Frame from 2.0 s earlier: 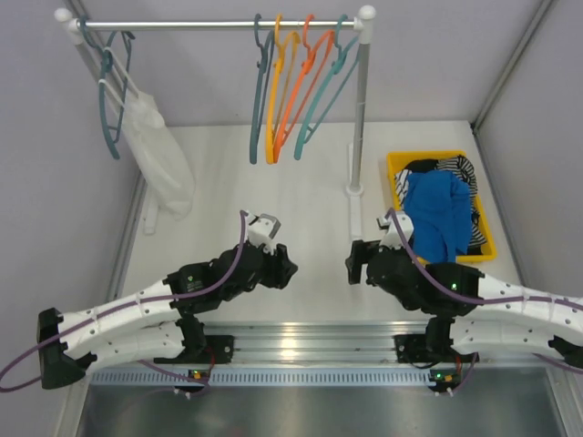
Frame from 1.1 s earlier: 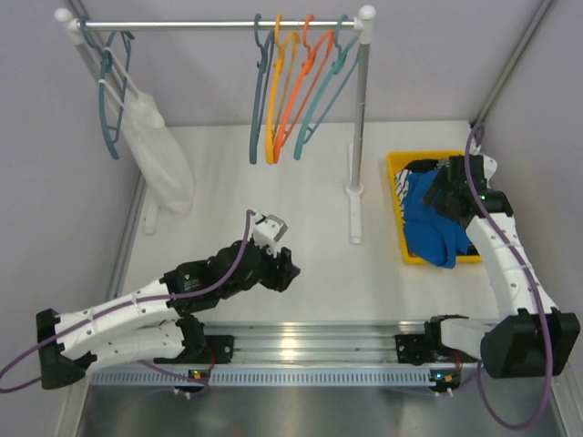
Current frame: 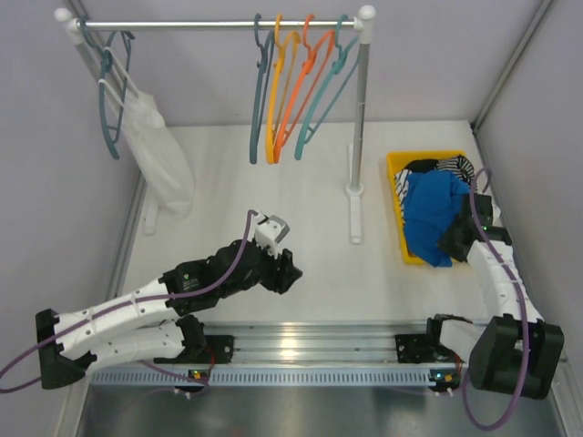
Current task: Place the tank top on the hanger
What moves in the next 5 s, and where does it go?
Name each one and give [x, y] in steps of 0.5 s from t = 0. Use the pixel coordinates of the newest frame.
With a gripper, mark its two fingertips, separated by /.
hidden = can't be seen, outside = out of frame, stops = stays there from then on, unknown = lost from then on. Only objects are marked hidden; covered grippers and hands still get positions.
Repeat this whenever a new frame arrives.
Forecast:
blue tank top: [435, 215] [436, 211] [437, 206] [434, 203] [432, 205] [430, 205] [410, 206] [356, 179] [359, 188] [341, 249] [332, 274]
robot's left gripper: [286, 262]/[301, 272] [289, 257]/[306, 268] [337, 243]/[354, 252] [355, 232]/[374, 240] [369, 225]/[388, 231] [374, 232]/[376, 232] [353, 195]/[353, 195] [318, 116]/[318, 116] [311, 134]/[311, 134] [293, 240]/[293, 240] [283, 268]/[283, 268]
robot's right gripper: [441, 249]/[448, 253] [463, 196]/[464, 196] [444, 158]/[445, 158] [408, 153]/[409, 153] [405, 159]/[406, 159] [408, 160]/[409, 160] [423, 150]/[424, 150] [434, 98]/[435, 98] [417, 115]/[418, 115] [372, 229]/[372, 229] [346, 259]/[354, 259]

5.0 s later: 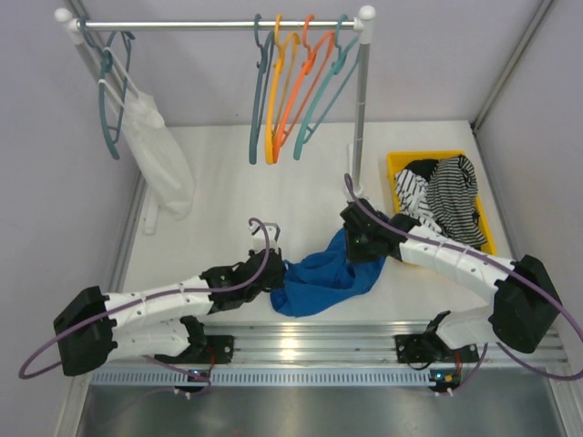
slate blue hanger: [261, 87] [261, 87] [261, 87] [261, 87] [261, 87] [261, 87] [259, 86] [250, 83] [237, 80] [223, 98] [219, 173]
orange hanger: [301, 87] [301, 87] [301, 87] [301, 87] [301, 87] [302, 87] [307, 88] [308, 89] [310, 88] stops
teal hanger: [327, 88] [327, 88] [327, 88] [327, 88] [327, 88] [327, 88] [328, 89] [336, 90] [345, 87] stops
robot's left gripper: [283, 268]/[283, 268] [276, 262]/[288, 263] [249, 235]/[261, 235] [214, 107]/[241, 104] [239, 64]/[263, 64] [247, 78]/[269, 80] [251, 93]/[268, 95] [249, 92]/[253, 92] [237, 85]/[241, 86] [222, 102]/[226, 102] [213, 181]/[216, 181]
robot's right gripper: [347, 259]/[355, 259] [338, 250]/[356, 250] [343, 245]/[361, 245] [348, 244]/[367, 244] [352, 245]/[371, 245] [354, 250]/[373, 250] [355, 252]/[373, 252] [355, 253]/[371, 252] [355, 253]/[371, 253] [355, 255]/[370, 254] [357, 258]/[372, 257]

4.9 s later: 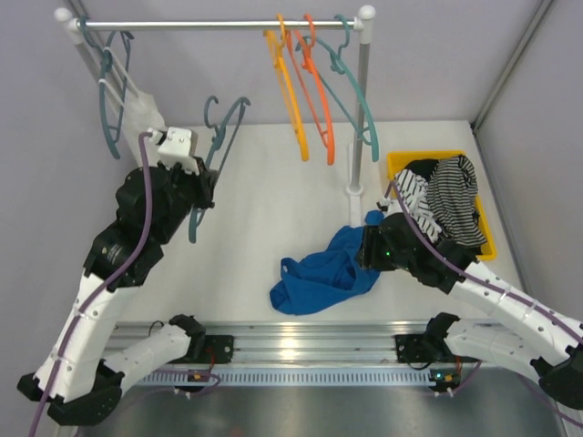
slate blue hanger: [214, 163] [252, 236] [268, 262] [279, 267] [292, 268] [307, 268] [322, 268] [329, 267] stops
robot's left gripper: [211, 170]/[215, 170] [243, 243]/[245, 244] [255, 268]/[256, 270] [263, 274]/[264, 276] [279, 272]/[280, 274] [294, 276]/[296, 278] [310, 273]/[311, 275] [319, 272]/[320, 273] [321, 275]/[322, 277] [322, 275]/[322, 276] [320, 268]/[324, 274]
robot's right gripper: [356, 258]/[371, 257] [361, 265]/[371, 264] [354, 266]/[365, 265] [357, 268]/[359, 267] [358, 260]/[359, 259] [350, 260]/[350, 260] [343, 259]/[348, 258] [349, 253]/[364, 250] [338, 249]/[352, 245] [337, 250]/[346, 248] [343, 249]/[344, 249]

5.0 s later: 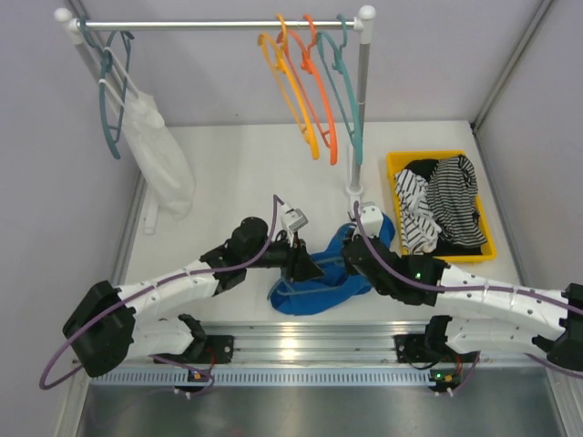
slate blue hanger: [333, 267] [335, 269] [335, 269] [336, 268] [339, 264] [338, 260] [337, 259] [336, 258] [329, 251] stops
robot's left gripper: [320, 267]/[324, 273] [286, 241]/[303, 245] [268, 263]/[285, 264] [283, 267]/[288, 267] [283, 272]/[283, 272] [276, 287]/[276, 287] [280, 274]/[280, 274] [294, 254]/[294, 254] [299, 246]/[299, 246] [294, 242]/[307, 245] [277, 232]/[294, 245]
robot's right gripper: [343, 249]/[344, 249] [348, 253]/[349, 253] [349, 253]/[350, 252] [351, 252]/[352, 252] [359, 251]/[360, 250] [360, 246]/[361, 246] [360, 247]/[361, 247] [355, 246]/[357, 246] [341, 235]/[342, 235] stops

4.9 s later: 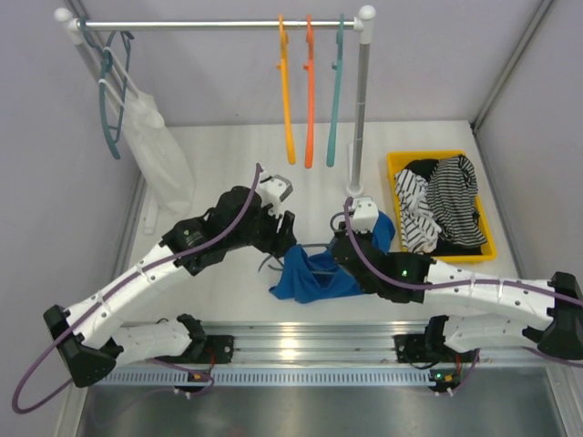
blue tank top: [332, 264] [333, 265] [334, 266] [334, 267] [335, 268] [336, 271] [333, 266] [333, 264] [331, 265] [329, 261] [311, 258]
slate blue hanger: [325, 251] [328, 252] [329, 254] [329, 260] [330, 262] [326, 267] [320, 256] [316, 253] [313, 251] [304, 242] [286, 239]
robot's left gripper: [277, 230]/[295, 242] [285, 243]/[297, 260] [297, 256]/[303, 265] [300, 265]/[305, 273] [305, 271]/[306, 274] [302, 279]/[305, 281] [298, 269]/[300, 272] [293, 267]/[295, 270] [288, 266]/[290, 268] [277, 257]/[279, 260] [256, 254]/[258, 257]
robot's right gripper: [337, 237]/[338, 237] [341, 237]/[342, 237] [341, 238]/[343, 238] [340, 241]/[341, 240] [340, 242]/[341, 241] [337, 240]/[354, 237] [354, 246]/[369, 243] [348, 255]/[363, 250] [352, 244]/[353, 243] [346, 232]/[359, 227] [346, 229]/[364, 223]

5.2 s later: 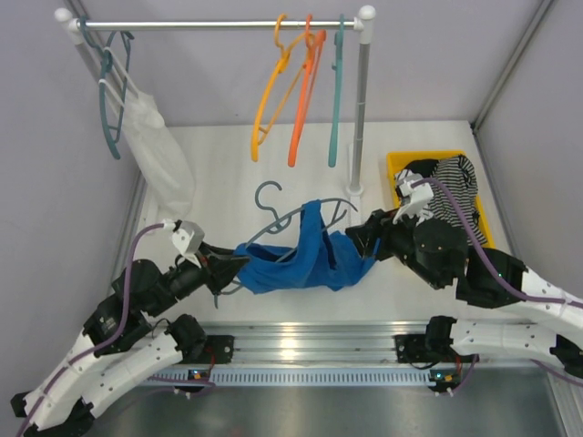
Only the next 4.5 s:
blue tank top: [304, 257] [272, 247] [229, 218] [215, 181] [224, 178] [218, 183] [206, 167] [192, 148] [186, 148] [186, 147]
slate blue hanger: [279, 238] [234, 217] [195, 170] [192, 129] [201, 118] [186, 119] [173, 100] [158, 70] [148, 70] [146, 76]
robot's left gripper: [246, 252]/[249, 255] [204, 241]/[208, 242] [178, 193]/[184, 194] [179, 154]/[185, 155] [192, 141]/[198, 143] [172, 139]/[177, 139] [153, 118]/[158, 118] [139, 92]/[145, 93] [133, 85]/[139, 85] [137, 96]/[142, 97]
robot's right gripper: [348, 228]/[365, 222] [348, 225]/[365, 219] [346, 223]/[363, 217] [343, 223]/[360, 217] [341, 225]/[356, 218] [344, 224]/[359, 217] [345, 224]/[359, 216] [333, 223]/[348, 214] [324, 227]/[339, 217] [320, 228]/[334, 218]

